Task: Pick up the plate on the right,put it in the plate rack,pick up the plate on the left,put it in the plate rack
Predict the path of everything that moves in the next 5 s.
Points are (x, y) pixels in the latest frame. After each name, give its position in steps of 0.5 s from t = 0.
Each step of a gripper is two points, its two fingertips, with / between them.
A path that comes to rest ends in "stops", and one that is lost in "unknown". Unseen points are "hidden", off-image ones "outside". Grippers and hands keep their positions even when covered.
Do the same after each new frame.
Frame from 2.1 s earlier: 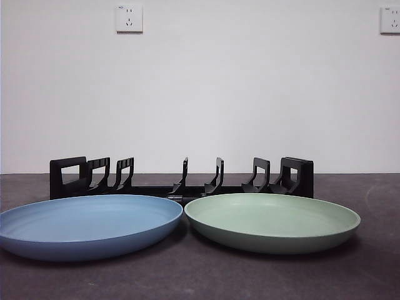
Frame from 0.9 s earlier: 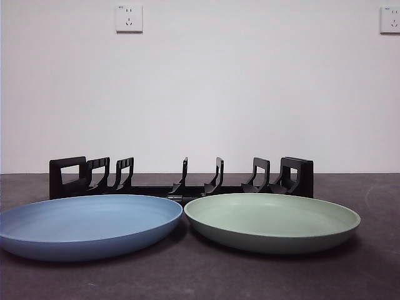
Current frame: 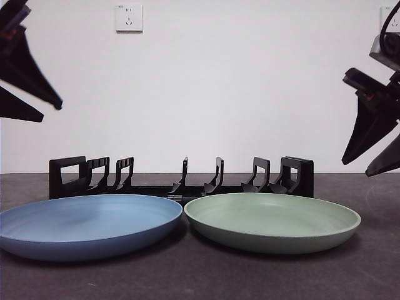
green plate: (273, 223) (273, 223) (277, 214) (280, 173) (277, 159) (270, 159) (264, 162) (257, 145) (217, 73) (156, 55) (120, 87)
left gripper: (60, 108)/(42, 119) (69, 102)/(46, 117) (82, 91)/(62, 107) (145, 53)/(134, 69) (205, 70)/(198, 83) (217, 144)/(214, 173) (223, 155)/(221, 178) (239, 144)/(236, 164) (273, 84)/(268, 92) outside (123, 48)/(117, 48)
right gripper: (344, 163)/(367, 174) (330, 204)/(354, 213) (339, 214)/(347, 217) (342, 175)/(349, 177) (338, 160)/(344, 164) (327, 157)/(333, 161) (325, 156)/(332, 160) (322, 129)/(336, 133) (338, 60)/(356, 72) (349, 52)/(368, 63) (350, 53)/(370, 64)

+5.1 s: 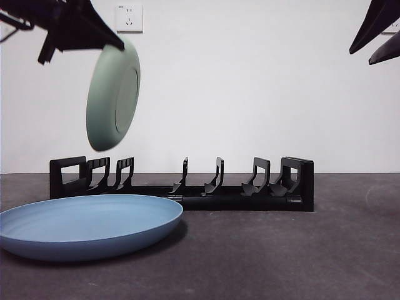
green plate: (113, 93) (115, 109) (120, 124) (112, 141) stops
blue plate: (88, 227) (88, 227) (88, 227) (88, 227) (88, 227) (88, 227) (88, 227) (100, 205) (163, 148) (182, 117) (194, 106)
left gripper: (123, 48)/(117, 48) (130, 71)/(124, 70) (135, 83)/(129, 83) (131, 94)/(116, 103) outside outside outside outside (135, 1)/(128, 6) (195, 91)/(190, 111) (213, 100)/(208, 122)
right gripper: (351, 53)/(370, 64) (351, 53)/(370, 64) (353, 54)/(373, 64) (348, 52)/(367, 63) (263, 95)/(279, 109) (182, 169)/(201, 181) (169, 212)/(185, 219) (187, 200)/(195, 202) (240, 147)/(246, 148) (259, 118)/(265, 121) (272, 100)/(278, 104)

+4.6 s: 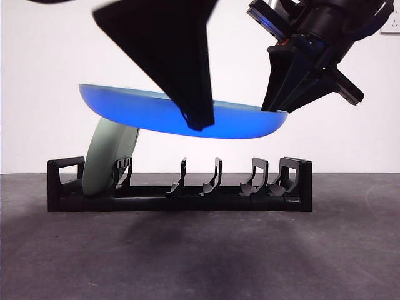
blue plate: (183, 113) (195, 104) (211, 99) (235, 98) (232, 62) (212, 64) (207, 104) (205, 129) (208, 144) (213, 148) (213, 148)
left gripper: (205, 106)/(201, 129) (214, 99)/(210, 121) (227, 95)/(221, 114) (250, 87)/(246, 98) (269, 36)/(264, 43) outside (221, 69)/(214, 69) (222, 99)/(215, 98) (227, 87)/(214, 93) (231, 51)/(209, 65) (59, 19)/(56, 21)
right gripper: (261, 115)/(266, 118) (274, 97)/(280, 101) (290, 72)/(299, 79) (311, 32)/(333, 47) outside outside outside outside outside outside outside

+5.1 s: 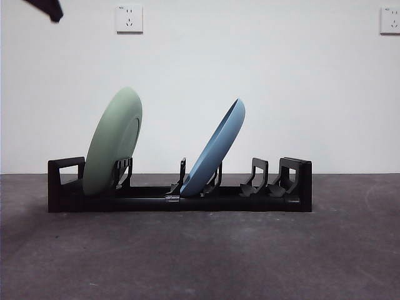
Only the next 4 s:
left gripper: (59, 19)/(56, 21) (36, 53)/(31, 55) (34, 56)/(30, 58) outside outside outside outside outside outside

